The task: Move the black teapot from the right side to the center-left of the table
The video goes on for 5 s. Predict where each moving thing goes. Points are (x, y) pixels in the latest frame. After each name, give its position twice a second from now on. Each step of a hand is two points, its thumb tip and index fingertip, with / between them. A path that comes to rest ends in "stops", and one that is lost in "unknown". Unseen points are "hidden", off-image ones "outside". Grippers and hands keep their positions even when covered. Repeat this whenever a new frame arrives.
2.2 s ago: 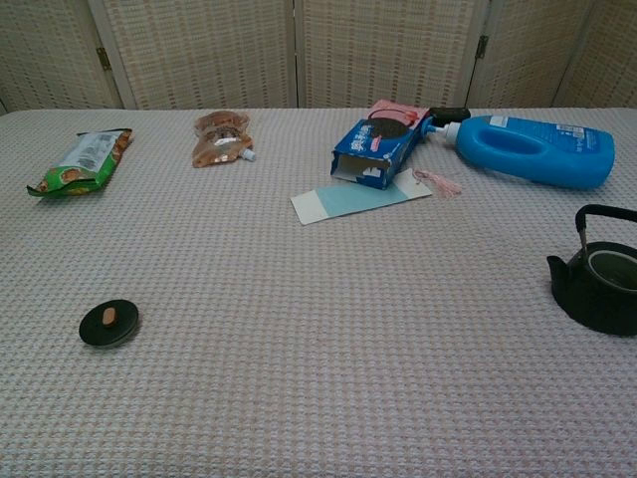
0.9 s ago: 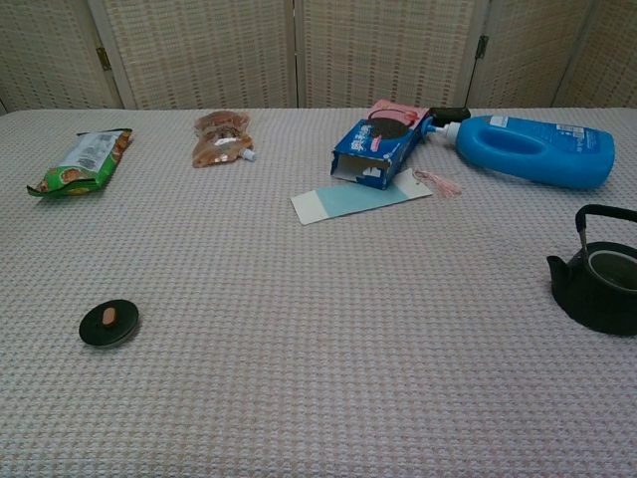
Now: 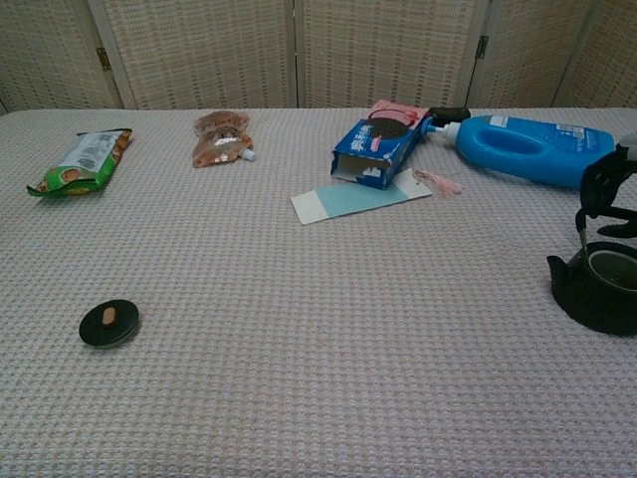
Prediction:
black teapot: (606, 279) (608, 282) (577, 249) (507, 228) (358, 191) (277, 192) (229, 208) (207, 230) (203, 231) stops
right robot hand: (599, 231)/(592, 215) (592, 219)/(594, 214) (590, 194)/(585, 191) (530, 145)/(525, 144) (381, 121)/(375, 119) (252, 134)/(244, 130) (201, 154)/(192, 147) (202, 173)/(191, 163) (203, 176)/(177, 144) (190, 185)/(141, 116) (175, 197)/(119, 114)

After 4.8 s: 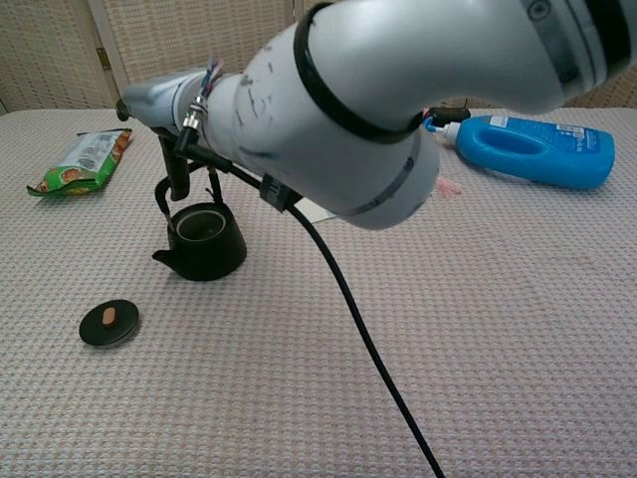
black lid with wooden knob: (108, 324) (108, 324) (108, 324) (108, 324) (108, 324) (108, 324) (109, 323) (111, 322) (127, 277) (171, 227) (202, 213)
left robot hand: outside outside outside outside (25, 325)/(104, 263) (77, 351)/(155, 289) (82, 351)/(146, 302) (88, 346)/(142, 302) (105, 301)/(153, 257) (151, 249)/(196, 207) (185, 232)/(226, 195)
right robot hand: (178, 197)/(123, 117) (170, 196)/(112, 109) (204, 154)/(143, 54) (470, 85)/(464, 2) (613, 95)/(613, 6) (635, 100)/(631, 5) outside outside outside outside outside

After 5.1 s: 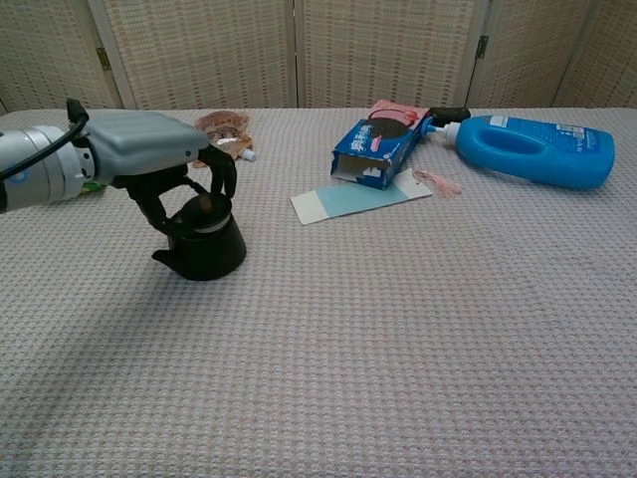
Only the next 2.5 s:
left robot hand: (188, 232)/(229, 195) (182, 234)/(220, 200) (178, 227)/(239, 167) (156, 240)/(222, 175) (142, 260)/(207, 199) (116, 206)/(170, 138)

